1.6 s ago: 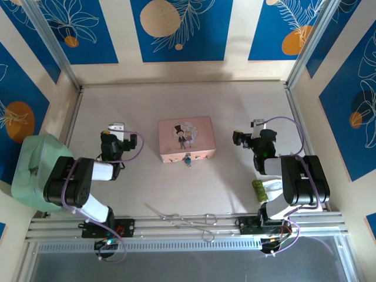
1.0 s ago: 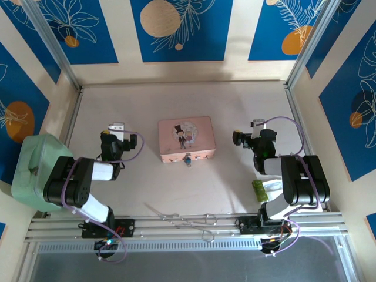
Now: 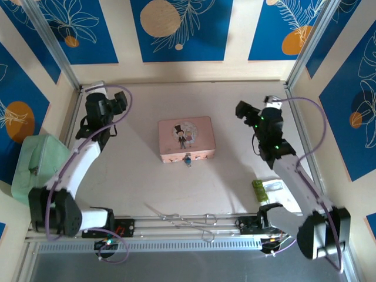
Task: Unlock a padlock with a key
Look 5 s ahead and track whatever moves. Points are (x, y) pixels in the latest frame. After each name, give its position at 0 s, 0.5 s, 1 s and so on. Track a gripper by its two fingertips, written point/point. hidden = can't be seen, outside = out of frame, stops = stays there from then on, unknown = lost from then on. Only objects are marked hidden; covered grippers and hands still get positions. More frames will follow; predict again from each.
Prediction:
left gripper: (110, 104)/(120, 106) (130, 122)/(141, 125) (150, 139)/(162, 144) (161, 150)/(174, 155) (161, 150)/(174, 155) (161, 149)/(174, 155) (161, 149)/(173, 155) (162, 149)/(174, 155) (163, 149)/(174, 155) (168, 153)/(176, 160) (174, 153)/(182, 161)
right gripper: (239, 114)/(248, 109) (218, 136)/(227, 130) (198, 158)/(206, 150) (185, 170)/(194, 162) (184, 167)/(193, 159) (183, 165)/(192, 156) (183, 163)/(191, 154) (184, 162)/(191, 154) (185, 162)/(191, 154) (187, 161)/(189, 156) (188, 161)/(190, 156)

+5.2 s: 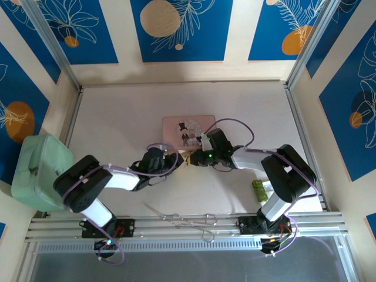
left gripper: (177, 153)/(184, 160) (177, 152)/(184, 161) (177, 152)/(185, 161) (178, 152)/(185, 161) (179, 152)/(185, 161) (181, 154)/(186, 160) (183, 156)/(187, 159) stops
right gripper: (188, 160)/(190, 156) (187, 159)/(189, 154) (187, 157)/(188, 153) (186, 156)/(188, 152) (186, 155)/(188, 151) (186, 155)/(188, 150) (185, 156)/(189, 149) (187, 149)/(192, 141) (185, 153)/(191, 145) (182, 152)/(191, 147) (183, 152)/(191, 149)

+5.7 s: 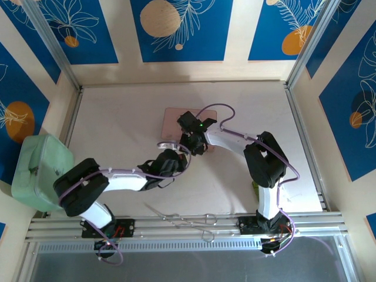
left gripper: (184, 156)/(186, 158) (186, 158)/(186, 160) (181, 157)/(188, 164) (159, 141)/(170, 148) (162, 132)/(171, 141) (164, 131)/(170, 141) (159, 137)/(166, 145) (154, 141)/(163, 149) (156, 136)/(165, 145) stops
right gripper: (184, 152)/(190, 150) (185, 153)/(190, 152) (185, 152)/(190, 151) (184, 154)/(189, 152) (184, 154)/(189, 152) (183, 154)/(188, 152) (182, 155)/(188, 154) (180, 157)/(186, 155) (179, 161)/(187, 159) (177, 156)/(187, 155) (178, 156)/(189, 155)

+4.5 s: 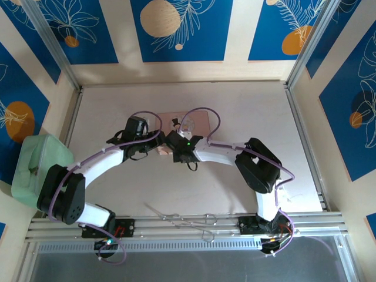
left gripper: (155, 135)/(164, 144) (155, 135)/(163, 144) (153, 134)/(161, 143) (152, 134)/(161, 142) (152, 133)/(161, 142) (152, 133)/(160, 142) (151, 133)/(159, 142) (147, 135)/(156, 144) (145, 137)/(154, 146) stops
right gripper: (177, 156)/(187, 155) (178, 156)/(189, 155) (179, 154)/(189, 153) (181, 155)/(189, 154) (182, 156)/(188, 155) stops

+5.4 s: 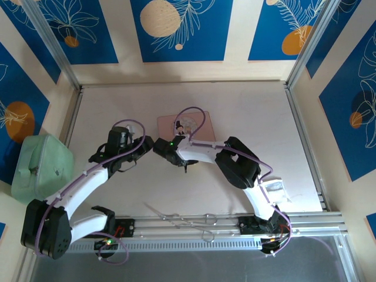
pink tin box: (186, 135) (183, 136) (180, 137) (179, 137) (178, 136) (178, 132) (178, 132) (178, 131) (176, 132) (176, 134) (181, 136)
small blue padlock: hidden hidden (190, 156) (189, 156) hidden hidden hidden (182, 150) (178, 151) (175, 154) (178, 157)
small silver key: hidden hidden (189, 163) (189, 163) (181, 160) (178, 157) (178, 156) (178, 156) (174, 156) (170, 158) (173, 160)
left gripper: (144, 139)/(152, 148) (146, 137)/(155, 146) (148, 135)/(157, 144) (150, 127)/(159, 136) (150, 123)/(157, 133) (150, 120)/(156, 130) (152, 125)/(158, 135) (153, 130)/(160, 140) (154, 133)/(162, 143) (155, 134)/(163, 144) (159, 135)/(166, 145)
right gripper: (185, 158)/(190, 158) (189, 159)/(194, 155) (192, 160)/(197, 152) (194, 161)/(199, 152) (183, 160)/(190, 152) (181, 159)/(188, 151) (190, 147)/(196, 139) (198, 136)/(204, 127) (200, 135)/(206, 126) (199, 144)/(204, 135) (190, 155)/(196, 147)

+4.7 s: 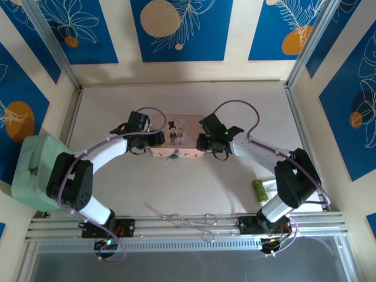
pink tin box: (177, 136) (184, 137) stops
small blue padlock: (175, 156) (181, 158) hidden hidden hidden hidden hidden hidden hidden hidden (192, 160)
small silver key: (169, 159) (176, 160) hidden hidden hidden hidden hidden hidden hidden hidden (186, 163)
left gripper: (156, 134)/(163, 144) (161, 135)/(167, 145) (160, 137)/(167, 147) (160, 137)/(167, 147) (160, 137)/(167, 147) (160, 137)/(167, 147) (160, 137)/(167, 147) (160, 137)/(167, 147) (160, 137)/(167, 147) (158, 144)/(166, 153) (156, 150)/(164, 159)
right gripper: (199, 149)/(204, 140) (185, 160)/(192, 151) (178, 163)/(187, 156) (176, 161)/(186, 157) (177, 160)/(185, 157) (180, 160)/(184, 157) (181, 159)/(186, 157) (185, 160)/(190, 158) (189, 161)/(194, 158) (193, 164)/(199, 159) (197, 168)/(204, 160)

